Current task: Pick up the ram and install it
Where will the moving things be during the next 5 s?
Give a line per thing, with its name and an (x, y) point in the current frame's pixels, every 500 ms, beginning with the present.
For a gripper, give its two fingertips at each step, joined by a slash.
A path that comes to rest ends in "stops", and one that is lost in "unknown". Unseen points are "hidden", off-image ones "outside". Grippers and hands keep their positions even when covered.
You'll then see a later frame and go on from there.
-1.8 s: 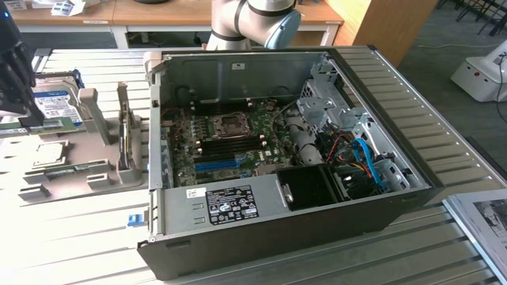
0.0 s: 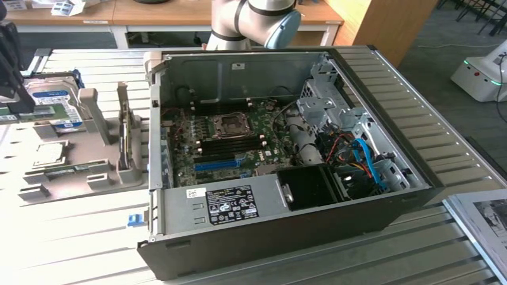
green RAM stick: (13, 116) (13, 115) (13, 114) (13, 113) (13, 113) (18, 112) (24, 112) (29, 111) (36, 111) (44, 110) (51, 109)
black robot gripper: (22, 113)/(24, 110) (23, 112)/(24, 109) (23, 111)/(25, 108) (23, 110)/(25, 107) (24, 109)/(25, 106) (29, 109)/(31, 106) (36, 108)/(38, 105) (43, 108)/(45, 105) (51, 107)/(53, 104) (59, 107)/(61, 104) (68, 106)/(69, 103)

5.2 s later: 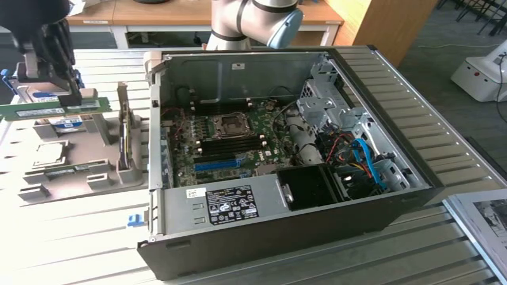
green RAM stick: (55, 109) (63, 109) (71, 108) (80, 107) (90, 107) (99, 106) (109, 105) (117, 105) (126, 104) (135, 104) (144, 103)
black robot gripper: (71, 106)/(73, 103) (80, 106)/(81, 102) (89, 105)/(90, 102) (98, 104)/(99, 101) (107, 104)/(108, 101) (116, 103)/(117, 100) (125, 102)/(126, 99) (134, 102)/(135, 98) (143, 101)/(144, 98) (152, 101)/(153, 97) (161, 100)/(162, 97)

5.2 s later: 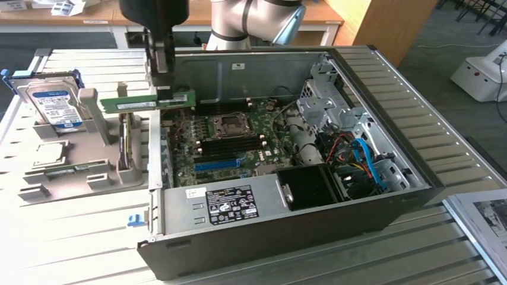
green RAM stick: (148, 102) (158, 102) (167, 101) (176, 101) (184, 100) (193, 99) (202, 99) (210, 99) (219, 98) (226, 97) (232, 97)
black robot gripper: (165, 100)/(166, 97) (174, 99)/(175, 96) (184, 99)/(184, 95) (193, 98)/(193, 95) (202, 98)/(201, 94) (211, 97)/(210, 94) (220, 96)/(219, 93) (229, 96)/(228, 93) (238, 95)/(237, 92) (245, 95)/(244, 92) (251, 94)/(250, 91)

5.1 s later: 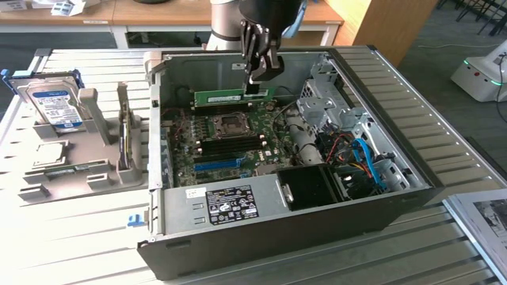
green RAM stick: (234, 97) (234, 97) (234, 97) (234, 96) (234, 94) (233, 92) (232, 90) (231, 88) (231, 86) stops
black robot gripper: (252, 94)/(251, 91) (252, 94)/(251, 91) (252, 94)/(251, 90) (252, 93)/(251, 90) (251, 91)/(250, 88) (250, 89)/(249, 86) (249, 87)/(248, 84) (248, 85)/(248, 82) (248, 83)/(247, 80) stops

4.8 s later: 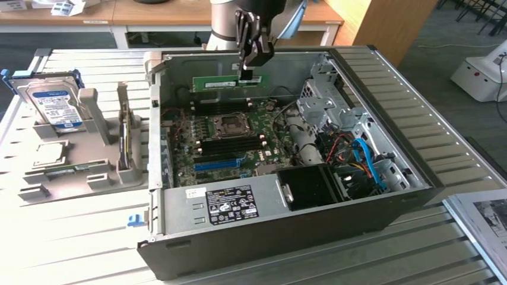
green RAM stick: (230, 83) (230, 84) (229, 85) (229, 86) (229, 88) (229, 91) (229, 93) stops
black robot gripper: (246, 80)/(246, 77) (246, 81)/(245, 78) (246, 82)/(245, 79) (246, 83)/(245, 80) (246, 85)/(245, 82) (245, 88)/(244, 85) (245, 90)/(244, 87) stops

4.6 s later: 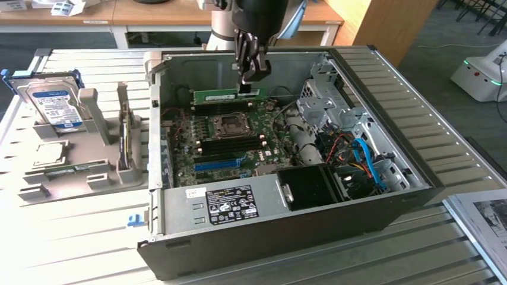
green RAM stick: (229, 97) (229, 97) (228, 97) (228, 99) (228, 101) (228, 103) (228, 105) (228, 108) (228, 111) (228, 113) (228, 116)
black robot gripper: (245, 93)/(244, 90) (245, 94)/(244, 91) (245, 94)/(244, 91) (245, 96)/(244, 93) (244, 99)/(244, 95) (244, 101)/(243, 98) (244, 103)/(243, 100) (244, 105)/(243, 101) (243, 107)/(243, 104) (243, 110)/(242, 106) (243, 112)/(242, 109)

